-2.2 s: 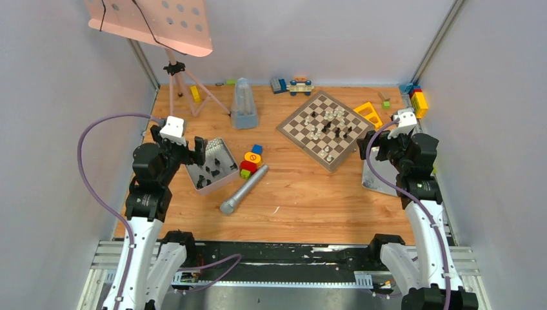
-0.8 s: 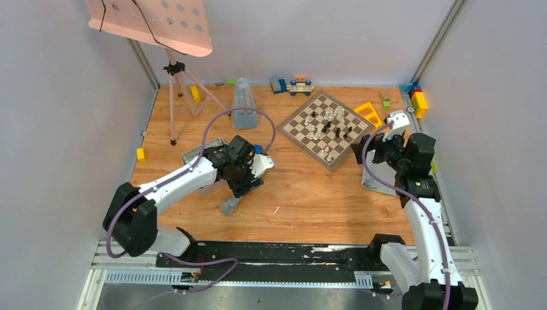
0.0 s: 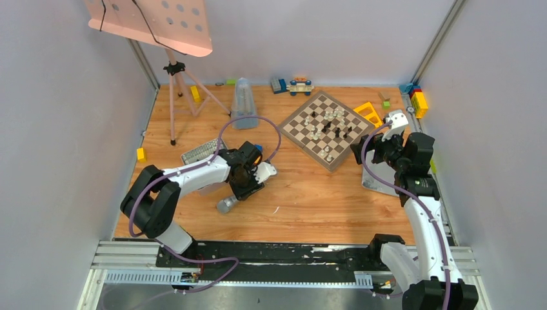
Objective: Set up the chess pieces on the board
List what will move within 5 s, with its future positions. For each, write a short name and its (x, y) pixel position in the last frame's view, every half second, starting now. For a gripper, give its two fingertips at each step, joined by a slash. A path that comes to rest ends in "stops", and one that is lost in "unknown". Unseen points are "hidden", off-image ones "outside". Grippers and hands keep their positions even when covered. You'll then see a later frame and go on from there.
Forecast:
silver microphone: (244, 188) (202, 174) (171, 171) (161, 180) stops
multicolored block toy: (251, 161) (251, 161) (251, 161) (251, 161) (250, 159) (248, 153) (245, 147) (250, 140) stops
robot's left gripper: (241, 191)/(245, 199) (226, 176)/(231, 185) (157, 171)/(166, 174) (156, 184)/(165, 186) (157, 183)/(167, 185) (147, 174)/(169, 177) (143, 170)/(167, 173) (148, 162)/(173, 167) (163, 152)/(186, 159) (169, 147)/(192, 153) (170, 146)/(193, 152)
robot's right gripper: (351, 145)/(374, 137) (350, 146)/(374, 137) (347, 148)/(370, 139) (344, 150)/(367, 140) (293, 168)/(307, 150) (257, 181)/(268, 162) (247, 162)/(259, 146) (256, 141)/(271, 127) (332, 76)/(352, 75) (340, 94)/(352, 99) (339, 98)/(347, 103)

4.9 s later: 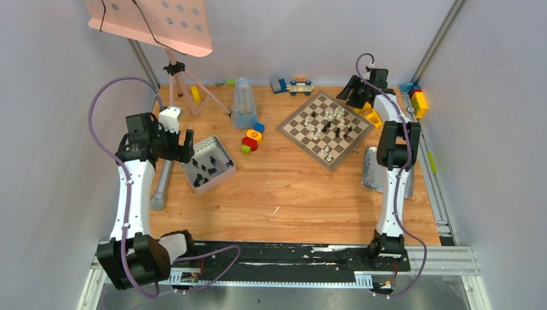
multicolored block toy: (252, 139) (252, 139) (252, 139) (252, 139) (252, 139) hidden hidden (248, 138) (245, 138) (242, 139) (240, 140)
wooden chessboard: (326, 129) (325, 131) (315, 144) (311, 148) (309, 149) (309, 149) (308, 151) (305, 156) (299, 164) (294, 171) (291, 172)
white chess piece: (343, 113) (343, 114) (337, 131) (335, 137) (333, 140) (333, 140) (332, 142) (329, 149) (323, 158) (318, 166) (315, 167)
white chess pawn: (337, 111) (337, 112) (332, 130) (330, 136) (328, 139) (328, 139) (327, 140) (324, 146) (318, 155) (314, 162) (312, 164)
robot's left gripper: (170, 146)/(194, 152) (169, 145)/(193, 151) (171, 150)/(194, 157) (218, 149)/(233, 166) (254, 156)/(260, 172) (263, 160)/(268, 175) (267, 164)/(271, 177) (264, 171)/(267, 184) (252, 183)/(256, 195) (248, 186)/(251, 198) (246, 187)/(249, 200)
robot's right gripper: (339, 98)/(347, 103) (341, 104)/(348, 109) (340, 124)/(346, 129) (335, 138)/(343, 142) (338, 137)/(346, 140) (338, 137)/(344, 139) (338, 143)/(342, 144) (336, 150)/(339, 151) (330, 164)/(332, 164) (328, 172)/(330, 172) (328, 179)/(329, 179)

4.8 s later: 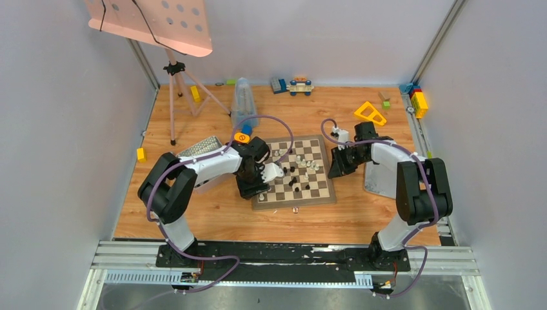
robot's left gripper: (246, 187)/(249, 199) (243, 187)/(246, 201) (242, 187)/(244, 201) (240, 185)/(242, 201) (243, 186)/(245, 202) (248, 176)/(252, 195) (240, 163)/(247, 184) (232, 156)/(243, 177) (229, 152)/(241, 173) (215, 151)/(230, 170) (212, 154)/(228, 173)
robot's right gripper: (328, 177)/(329, 176) (327, 187)/(328, 185) (325, 193)/(328, 190) (325, 210)/(327, 207) (328, 214)/(331, 211) (328, 197)/(334, 189) (326, 188)/(333, 183) (325, 196)/(330, 192) (325, 198)/(330, 191) (321, 173)/(327, 167) (313, 176)/(318, 170)

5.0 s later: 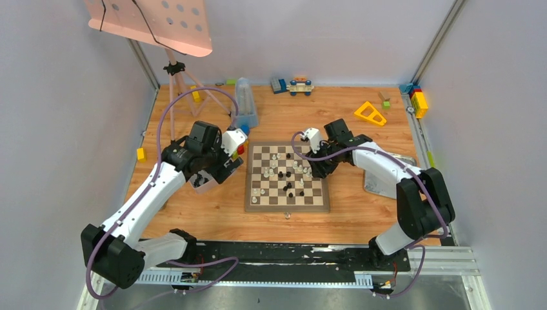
white chess pawn: (309, 170) (309, 170) (309, 170) (284, 132) (265, 121) (269, 129) (266, 124) (263, 120) (262, 126) (269, 129) hidden
robot's left gripper: (212, 154)/(228, 173) (212, 154)/(228, 173) (212, 154)/(228, 173) (212, 154)/(228, 173) (212, 154)/(228, 173) (215, 153)/(230, 172) (215, 154)/(230, 173) (214, 156)/(229, 174) (213, 156)/(229, 175) (218, 150)/(233, 169) (259, 120)/(273, 135)
robot's right gripper: (313, 176)/(318, 170) (312, 177)/(317, 171) (312, 176)/(315, 172) (314, 177)/(316, 175) (319, 182)/(320, 180) (323, 199)/(324, 196) (322, 203)/(323, 200) (319, 203)/(320, 201) (316, 206)/(320, 196) (310, 187)/(317, 172) (323, 161)/(335, 151)

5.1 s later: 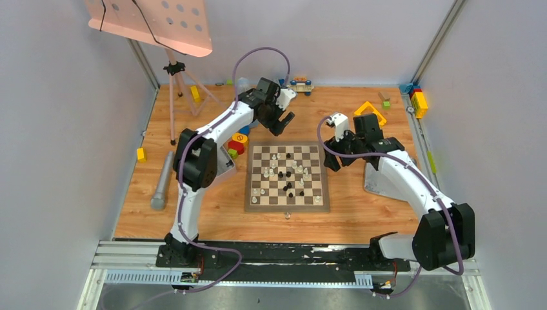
robot's left gripper: (266, 118)/(280, 132) (270, 113)/(285, 125) (272, 116)/(283, 125) (273, 119)/(282, 127) (274, 121)/(280, 126) (275, 123)/(278, 126) (275, 125)/(277, 128) (274, 128)/(274, 128) (268, 131)/(268, 131) (284, 145)/(284, 145) (286, 149)/(286, 149)
robot's right gripper: (324, 164)/(336, 155) (324, 168)/(335, 160) (324, 169)/(335, 162) (324, 170)/(335, 162) (324, 172)/(335, 164) (324, 172)/(334, 165) (324, 172)/(334, 165) (323, 172)/(334, 165) (315, 151)/(326, 145) (301, 144)/(306, 142) (294, 147)/(296, 146)

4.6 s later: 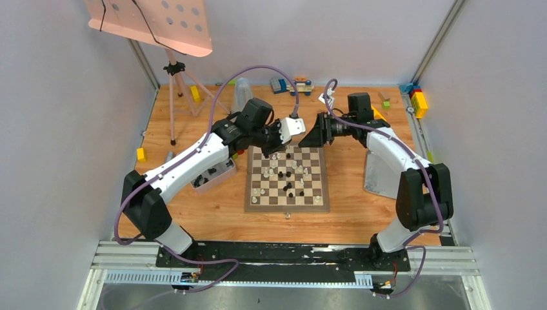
robot's left gripper: (285, 148)/(285, 148) (286, 149)/(286, 149) (287, 151)/(287, 151) (287, 151)/(287, 151) (286, 151)/(286, 151) (279, 136)/(285, 153) (291, 142)/(292, 159) (296, 143)/(297, 154) (298, 150)/(298, 154) (293, 155)/(293, 155) (267, 170)/(267, 170)
robot's right gripper: (298, 145)/(302, 142) (293, 148)/(295, 147) (290, 147)/(291, 146) (288, 149)/(289, 149) (287, 150)/(288, 150) (297, 147)/(298, 146) (300, 150)/(300, 150) (300, 150)/(300, 150) (300, 150)/(300, 149) (300, 150)/(300, 149) (314, 151)/(318, 147)

